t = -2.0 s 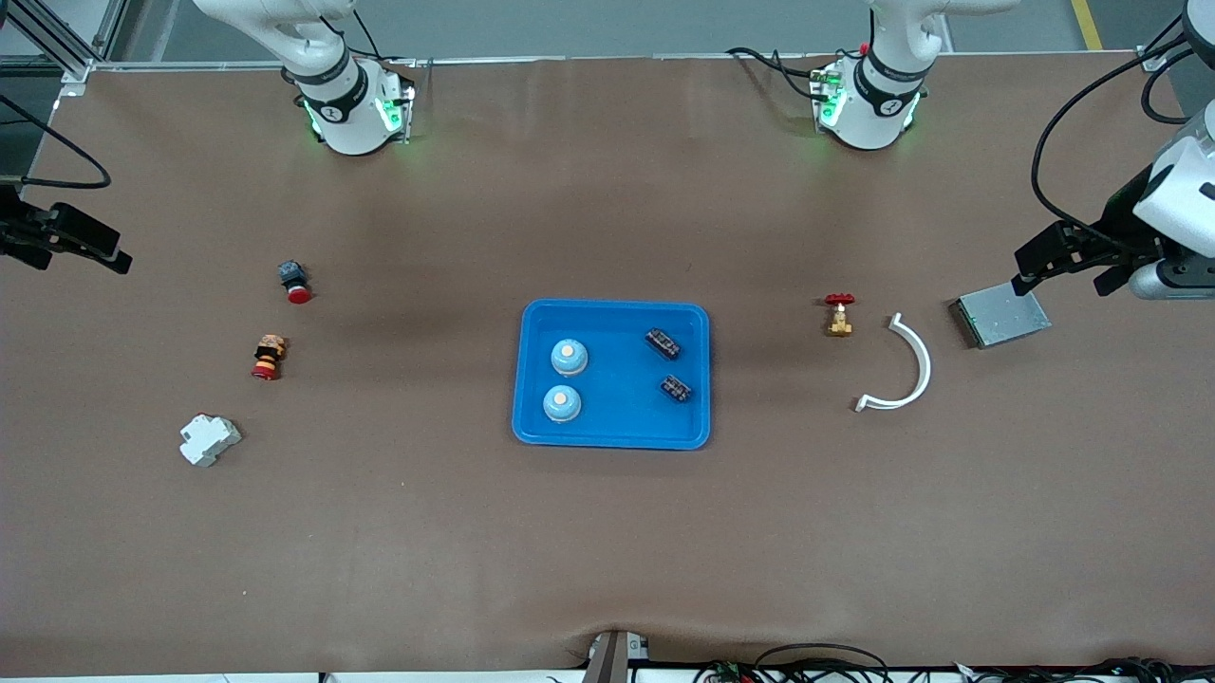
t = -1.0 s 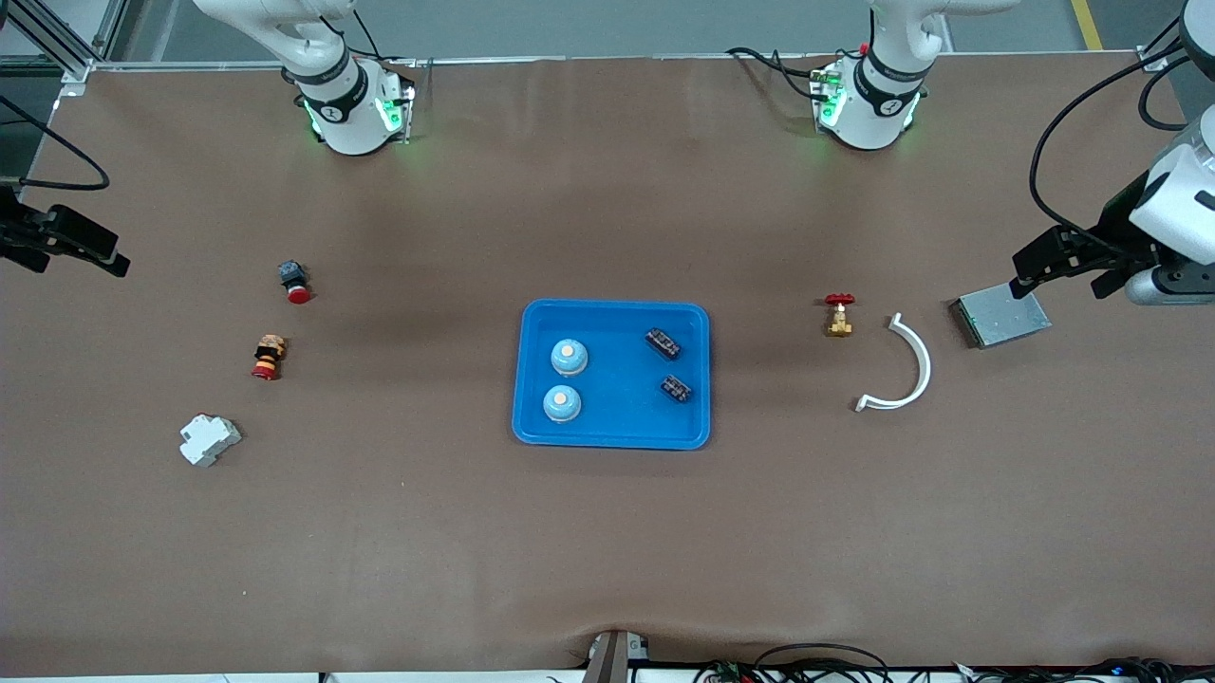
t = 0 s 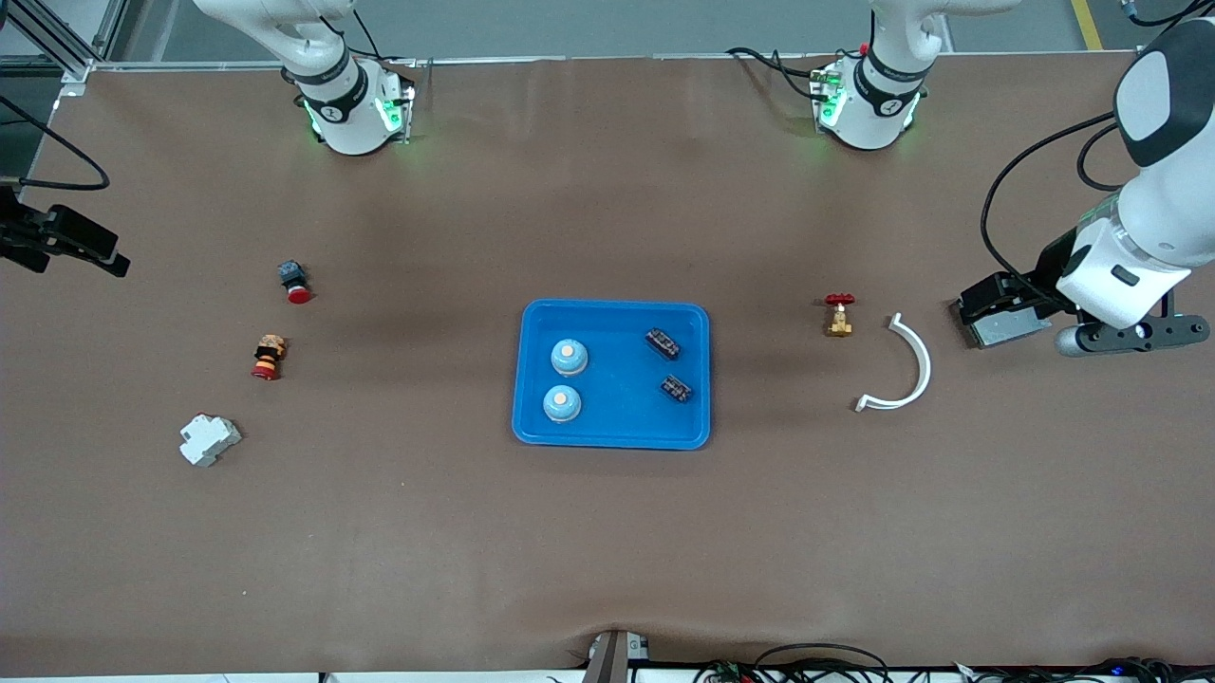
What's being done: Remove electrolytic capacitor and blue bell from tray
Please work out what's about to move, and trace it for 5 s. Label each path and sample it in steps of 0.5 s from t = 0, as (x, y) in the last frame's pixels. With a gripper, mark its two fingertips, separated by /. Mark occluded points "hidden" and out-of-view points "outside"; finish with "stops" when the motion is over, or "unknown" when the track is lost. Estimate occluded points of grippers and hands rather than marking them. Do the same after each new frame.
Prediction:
robot's left gripper: (966, 319)/(1034, 313) (904, 332)/(965, 313) (847, 361)/(898, 329) (789, 398)/(829, 356) (729, 416)/(760, 371) (691, 421)/(716, 374) (671, 417)/(697, 372) (659, 408)/(686, 366) (663, 410)/(690, 368) (661, 415)/(688, 374) (660, 419)/(686, 379)
robot's right gripper: (50, 266)/(124, 270) (50, 266)/(124, 270) (50, 266)/(124, 270) (50, 267)/(125, 270) (50, 267)/(125, 270) (85, 270)/(157, 274) (227, 289)/(289, 296) (349, 296)/(403, 308) (443, 298)/(494, 313) (500, 320)/(548, 338) (523, 335)/(567, 355)

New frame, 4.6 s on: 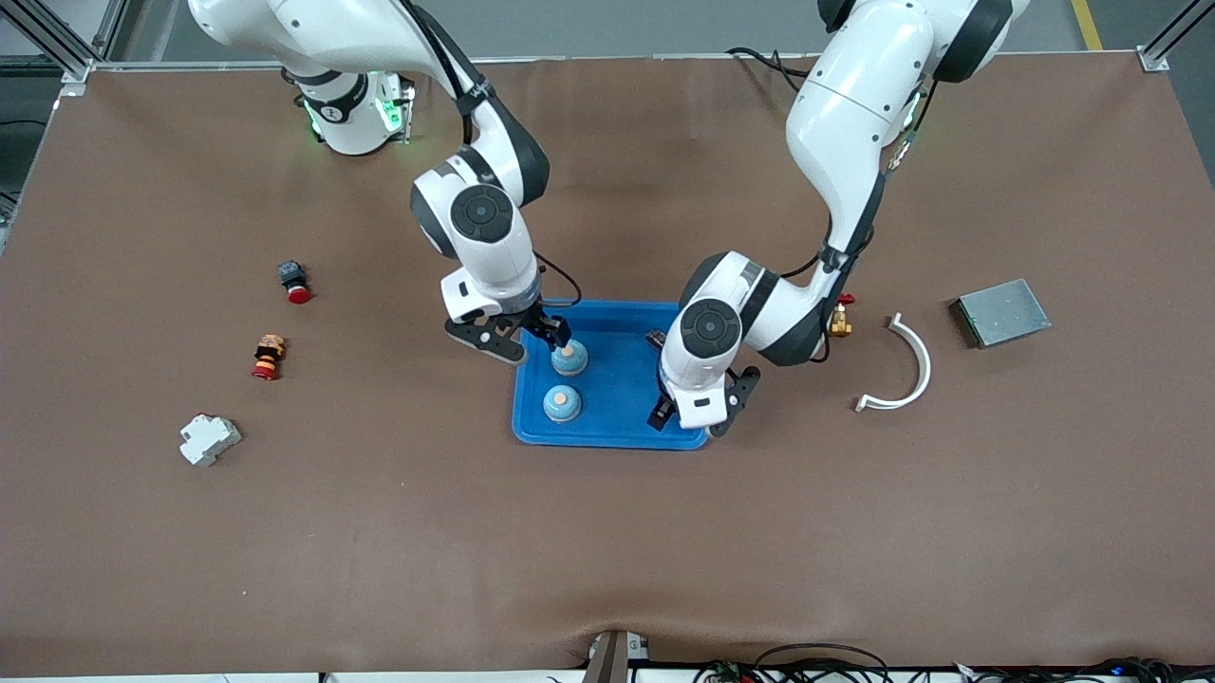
blue bell: (570, 357) (570, 357) (570, 357) (570, 357) (569, 357) (560, 363) (483, 366) (409, 355) (351, 350) stops
black electrolytic capacitor: hidden hidden hidden hidden hidden hidden (678, 408) (711, 402) (772, 390) (857, 373) (911, 369)
robot's left gripper: (661, 417)/(687, 376) (660, 420)/(686, 380) (660, 421)/(686, 381) (660, 420)/(686, 382) (666, 409)/(676, 394) (662, 413)/(671, 399) (676, 409)/(686, 394) (718, 395)/(733, 383) (786, 387)/(804, 378) (867, 375)/(887, 369) (921, 379)/(941, 376)
robot's right gripper: (506, 327)/(553, 346) (530, 336)/(574, 356) (540, 343)/(583, 363) (547, 345)/(590, 365) (559, 354)/(590, 367) (550, 353)/(584, 366) (468, 359)/(506, 367) (383, 345)/(422, 348) (332, 348)/(368, 347) stops

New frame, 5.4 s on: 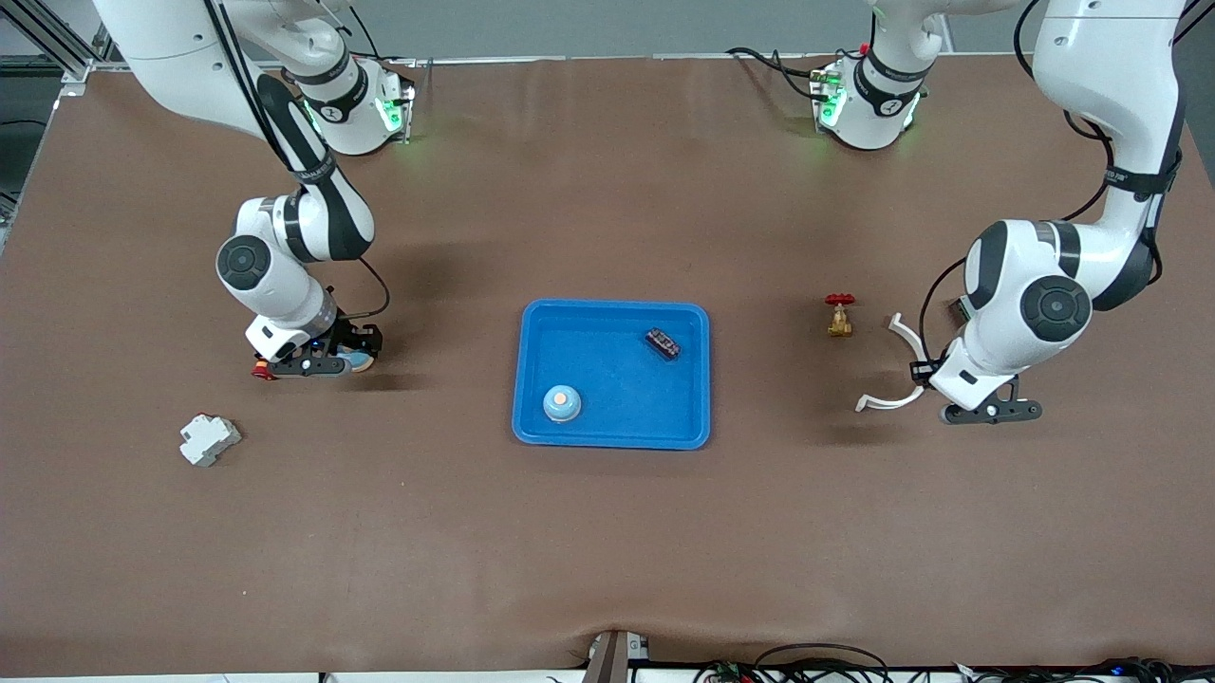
black electrolytic capacitor: (924, 372) (947, 383) (944, 391) (942, 392) (948, 396) hidden hidden (964, 400) stops
robot's left gripper: (926, 384)/(946, 383) (951, 396)/(971, 395) (944, 401)/(964, 401) (943, 402)/(962, 402) (948, 404)/(968, 404) (946, 407)/(965, 405) (940, 408)/(976, 405) (940, 390)/(996, 383) (887, 392)/(940, 370) (786, 382)/(830, 344) (704, 389)/(740, 347)
robot's right gripper: (339, 354)/(372, 353) (340, 355)/(373, 354) (333, 356)/(378, 354) (318, 355)/(369, 353) (340, 361)/(392, 366) (443, 342)/(494, 355) (495, 361)/(544, 380) (516, 369)/(562, 390) (529, 378)/(574, 398) (536, 384)/(580, 405) (541, 391)/(585, 411)

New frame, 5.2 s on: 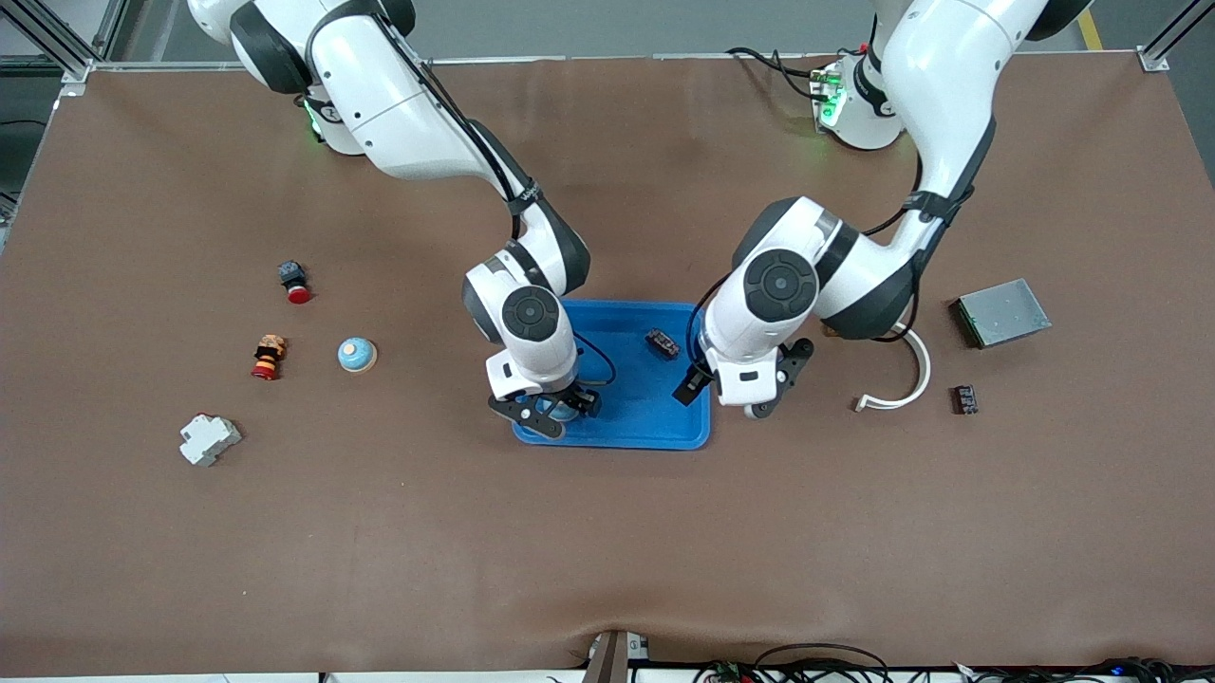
blue bell: (562, 404) (562, 404) (560, 402) (529, 403) (457, 411) (403, 414) (359, 414) (341, 414) stops
black electrolytic capacitor: (663, 343) hidden hidden hidden hidden hidden hidden hidden (705, 373) (807, 365) (901, 340)
robot's left gripper: (688, 390)/(720, 346) (653, 389)/(679, 345) (650, 382)/(674, 340) (646, 366)/(671, 326) (649, 364)/(674, 323) (653, 360)/(676, 322) (659, 351)/(669, 337) (664, 361)/(673, 346) (714, 366)/(727, 351) (815, 361)/(834, 350) (905, 348)/(926, 344)
robot's right gripper: (543, 393)/(584, 412) (552, 396)/(582, 410) (550, 388)/(581, 402) (515, 400)/(549, 412) (435, 409)/(470, 417) (381, 404)/(416, 408) (339, 410)/(374, 411) (319, 413)/(353, 412) stops

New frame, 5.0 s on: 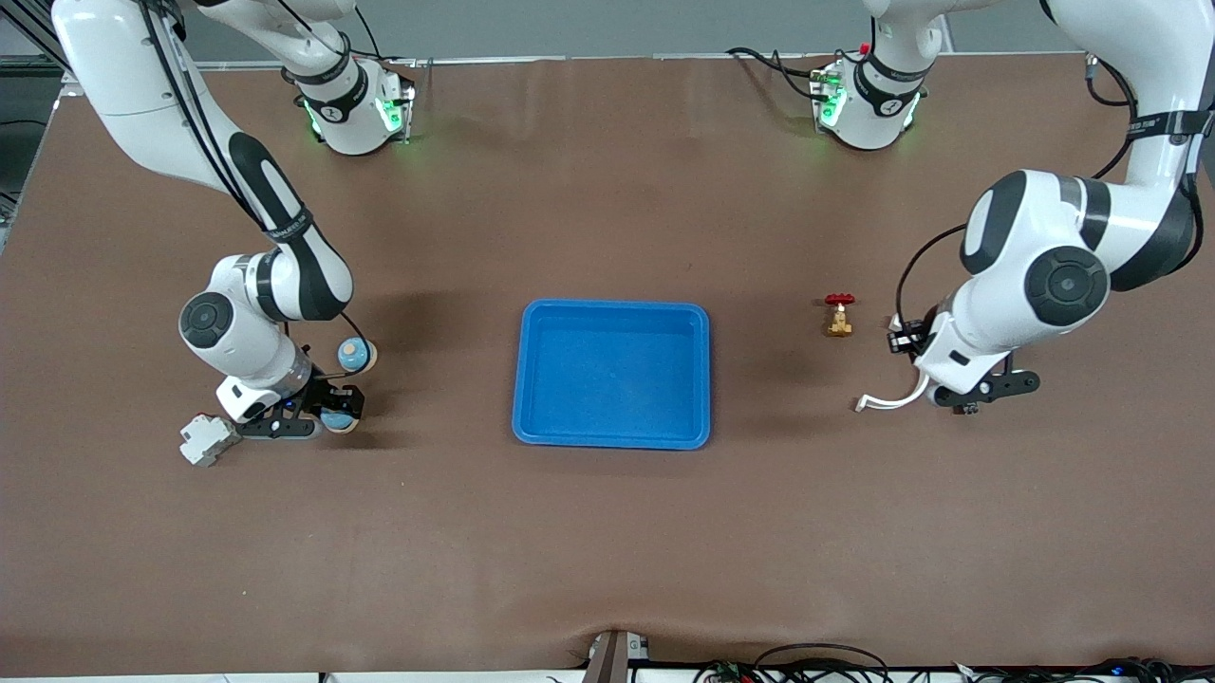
black electrolytic capacitor: (902, 340) (885, 338) (875, 338) (872, 347) (879, 356) (880, 363) stops
robot's left gripper: (903, 348)/(924, 343) (887, 349)/(906, 348) (876, 348)/(895, 348) (872, 354)/(890, 355) (879, 364)/(897, 365) (878, 371)/(896, 371) (874, 371)/(893, 371) (867, 370)/(898, 371) (871, 373)/(921, 373) (930, 358)/(984, 358) (987, 343)/(1048, 343)
robot's right gripper: (323, 415)/(355, 414) (318, 416)/(350, 416) (319, 417)/(351, 417) (320, 417)/(352, 417) (319, 416)/(355, 416) (317, 414)/(364, 414) (294, 402)/(345, 400) (245, 383)/(302, 380) (183, 349)/(244, 348) (131, 334)/(197, 332) (66, 305)/(141, 304)

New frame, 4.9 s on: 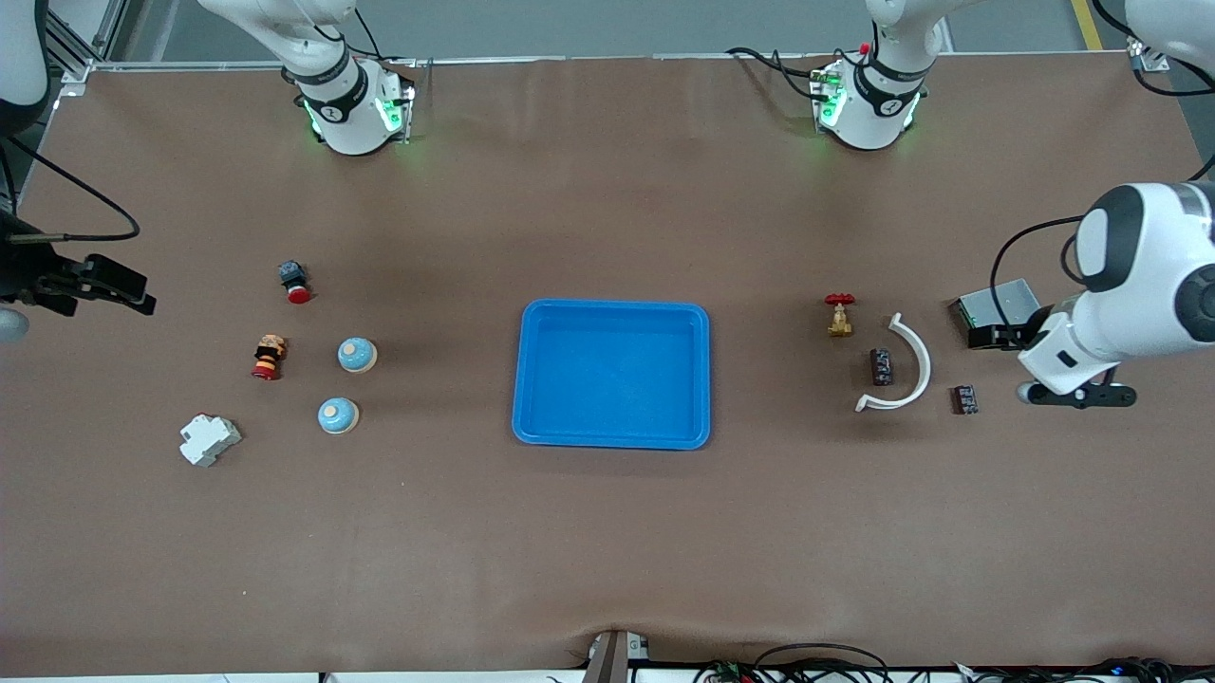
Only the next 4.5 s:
robot's left gripper: (977, 344)/(1037, 344) (1012, 337)/(1078, 335) (1051, 315)/(1122, 311) (1038, 317)/(1115, 315) (1026, 319)/(1101, 318) (1015, 320)/(1089, 317) (1021, 319)/(1096, 315) (1025, 294)/(1102, 291) (1006, 271)/(1080, 269) (997, 278)/(1071, 277)
robot's right gripper: (76, 309)/(149, 308) (52, 287)/(130, 284) (36, 268)/(116, 265) stops

